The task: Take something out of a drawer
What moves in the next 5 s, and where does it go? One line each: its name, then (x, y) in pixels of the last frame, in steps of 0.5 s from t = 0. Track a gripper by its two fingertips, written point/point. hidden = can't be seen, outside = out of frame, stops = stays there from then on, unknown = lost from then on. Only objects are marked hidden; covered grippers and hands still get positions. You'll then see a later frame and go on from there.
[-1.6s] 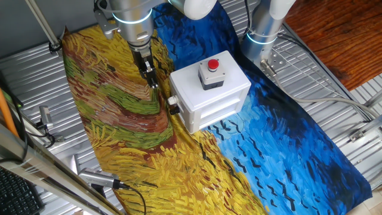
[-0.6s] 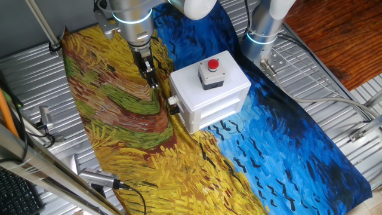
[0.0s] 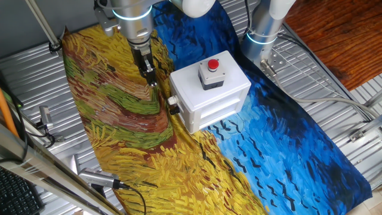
gripper: (152, 87)/(141, 69) (149, 84)/(144, 76) (147, 80)/(147, 80) (147, 80)/(147, 80) (147, 79)/(147, 79) (147, 80)/(147, 80) (147, 80)/(147, 80) (147, 80)/(147, 80) (149, 81)/(149, 81) (156, 90)/(156, 90) (159, 101)/(159, 101)

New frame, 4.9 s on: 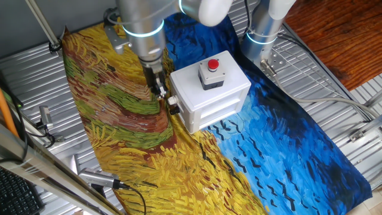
white plastic drawer: (208, 91) (208, 91) (208, 91) (208, 91) (208, 91) (208, 91) (208, 91) (208, 91) (206, 91) (203, 92) (198, 94)
gripper: (159, 99)/(159, 99) (160, 103)/(160, 103) (160, 102)/(160, 102) (164, 105)/(159, 99) (168, 108)/(163, 97) (171, 107)/(167, 99) (171, 108)/(167, 99) (171, 106)/(168, 100) (169, 106)/(166, 101) (164, 107)/(161, 102) (159, 109)/(157, 104)

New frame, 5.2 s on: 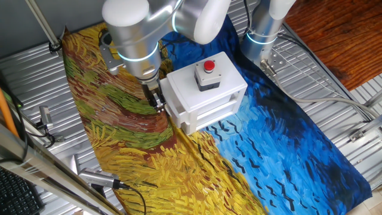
white plastic drawer: (196, 95) (194, 96) (192, 96) (189, 98) (185, 100) (181, 101) (178, 102) (176, 103) stops
brown wooden block: hidden hidden hidden (182, 102) (180, 103) (176, 104) (173, 106) stops
gripper: (159, 109)/(156, 104) (156, 109)/(153, 104) (154, 111)/(151, 106) (151, 112)/(148, 107) (147, 114)/(144, 109) (143, 117)/(140, 112) (138, 119)/(136, 114) stops

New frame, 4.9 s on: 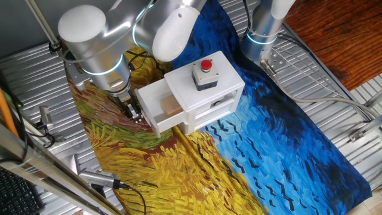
gripper: (137, 120)/(134, 115) (137, 120)/(134, 115) (137, 120)/(134, 115) (137, 120)/(134, 115) (138, 118)/(134, 112) (140, 119)/(129, 104) (150, 107)/(135, 88) (162, 102)/(147, 85) (168, 106)/(153, 88) (166, 110)/(154, 96) (166, 112)/(154, 97)

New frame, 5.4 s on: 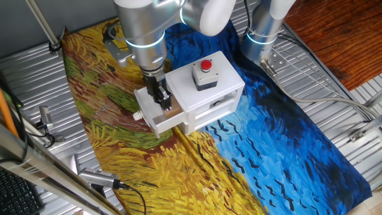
gripper: (165, 111)/(155, 99) (162, 105)/(160, 103) (161, 103)/(161, 103) (162, 103)/(161, 101) (160, 107)/(154, 100) (163, 110)/(147, 94) (163, 110)/(147, 94) (163, 110)/(147, 94) (163, 110)/(147, 94) (163, 110)/(147, 94) (168, 96)/(158, 83)

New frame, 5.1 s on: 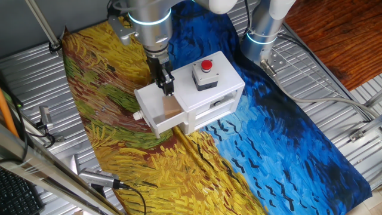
gripper: (166, 96)/(158, 84) (163, 97)/(156, 84) (164, 100)/(153, 85) (165, 100)/(154, 84) (165, 100)/(154, 84) (162, 100)/(155, 86) (162, 99)/(155, 87) (163, 100)/(155, 85) (164, 101)/(158, 84) (167, 105)/(162, 88) (170, 110)/(164, 92)

